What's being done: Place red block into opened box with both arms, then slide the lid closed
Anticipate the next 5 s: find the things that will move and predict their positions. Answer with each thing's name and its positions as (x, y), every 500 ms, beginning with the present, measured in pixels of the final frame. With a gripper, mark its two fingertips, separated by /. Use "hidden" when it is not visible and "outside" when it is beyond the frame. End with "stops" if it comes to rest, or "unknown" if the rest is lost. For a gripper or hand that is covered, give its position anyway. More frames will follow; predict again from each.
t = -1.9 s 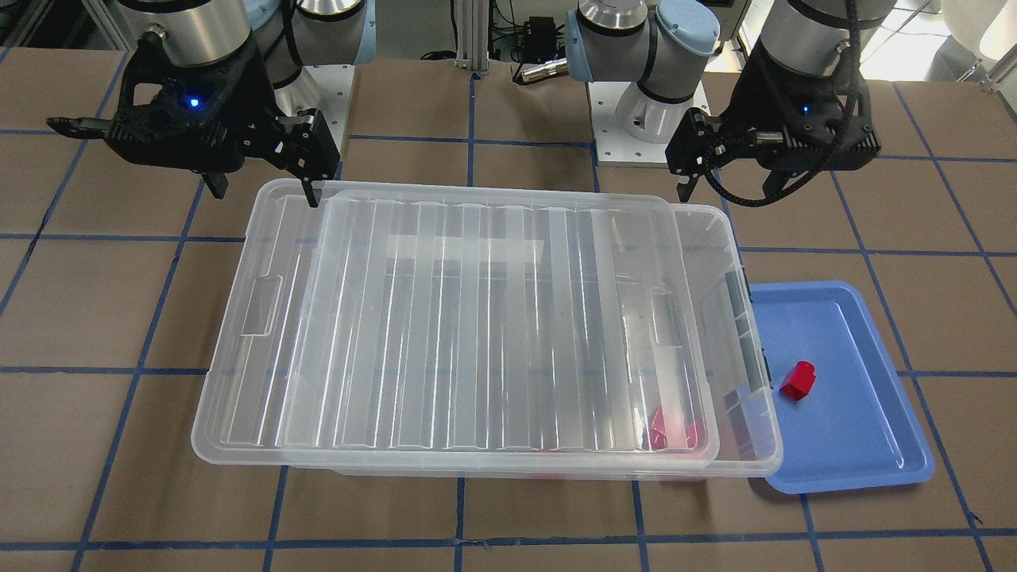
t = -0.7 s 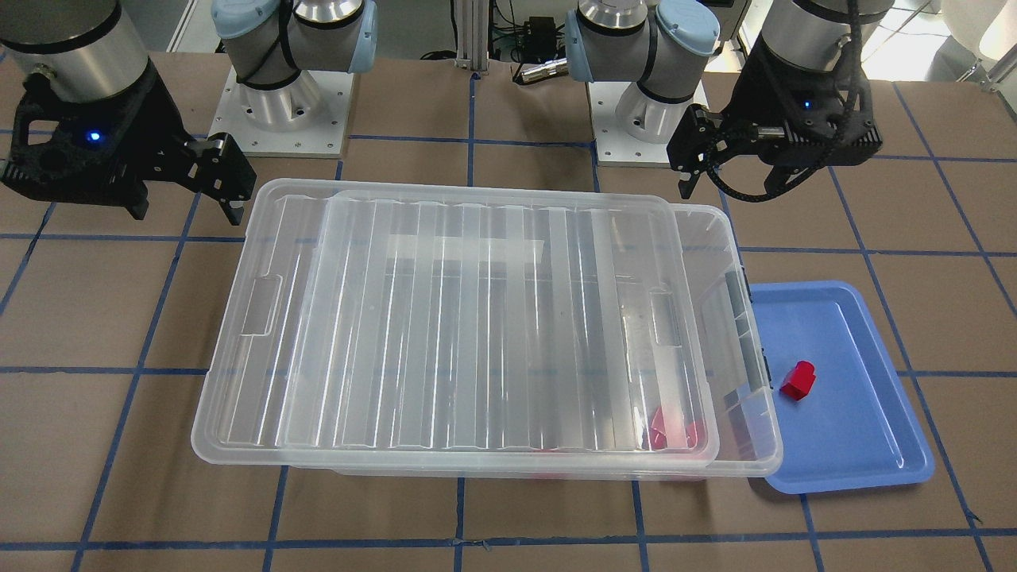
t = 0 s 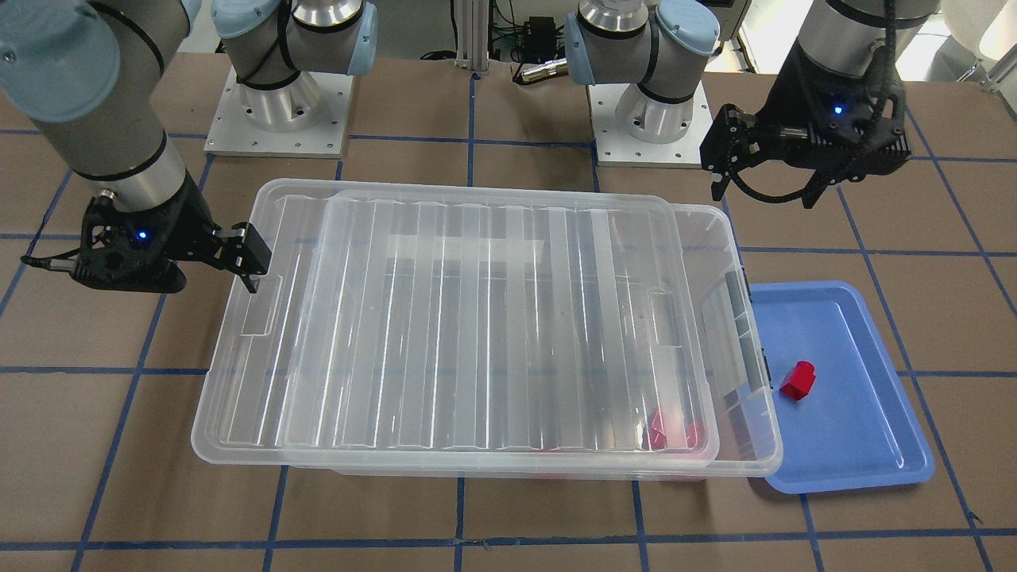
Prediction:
clear plastic lid: (461, 323) (448, 323) (435, 323) (418, 322) (386, 322) (355, 321) (342, 319) stops
red block: (798, 380) (798, 380) (798, 380) (798, 380) (798, 380) (798, 380) (801, 383) (785, 364) (769, 344) (753, 324) (698, 323)
robot's left gripper: (827, 219)/(745, 209) (898, 284)/(827, 264) (881, 345)/(822, 322) (853, 380)/(799, 358) (835, 387)/(789, 368) (816, 385)/(778, 369) (807, 384)/(785, 374) (849, 382)/(828, 373) (857, 340)/(832, 332) (762, 317)/(736, 313) (696, 316)/(673, 314)
robot's right gripper: (258, 294)/(186, 291) (255, 301)/(183, 297) (232, 304)/(158, 297) (206, 303)/(130, 293) (162, 302)/(86, 290) (131, 299)/(55, 285) (124, 298)/(48, 282) (117, 302)/(39, 287) (170, 269)/(88, 261) (271, 244)/(194, 234) (277, 244)/(200, 233)

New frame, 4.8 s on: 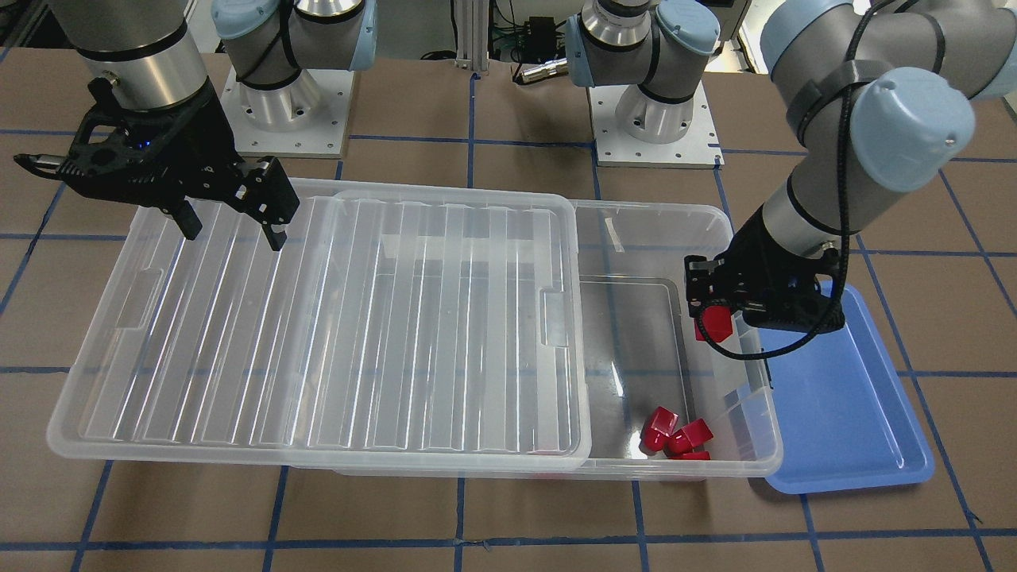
red block: (715, 323) (672, 323) (659, 328) (649, 334) (640, 339) stops
robot's left gripper: (713, 314)/(688, 312) (674, 314)/(651, 313) (660, 321)/(639, 321) (650, 329)/(630, 329) (663, 334)/(627, 334) (706, 310)/(642, 310) (736, 253)/(663, 252) (739, 227)/(665, 225) (731, 225)/(656, 221) stops
robot's right gripper: (277, 243)/(200, 233) (277, 243)/(200, 233) (278, 243)/(200, 233) (278, 245)/(201, 235) (278, 244)/(201, 234) (278, 244)/(201, 234) (275, 245)/(198, 235) (209, 252)/(132, 242) (123, 255)/(49, 250) (95, 264)/(18, 254) (98, 263)/(22, 254)

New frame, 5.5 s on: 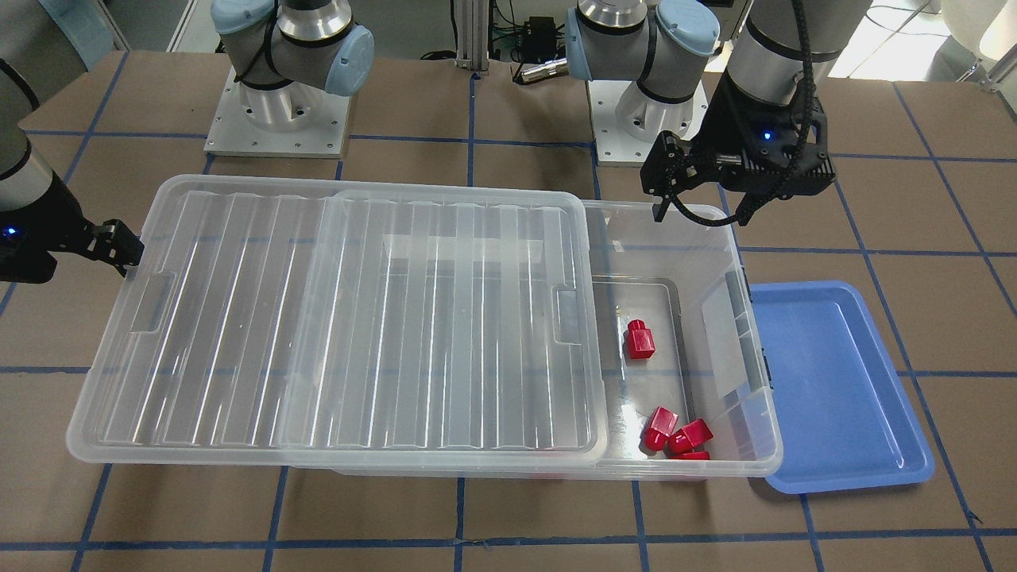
clear plastic lid: (358, 321) (412, 323) (464, 324) (483, 325) (503, 325) stops
robot's right gripper: (130, 274)/(57, 270) (181, 287)/(109, 285) (236, 291)/(166, 289) (271, 296)/(202, 294) (265, 297)/(190, 295) (306, 238)/(224, 235) (327, 218)/(245, 215) stops

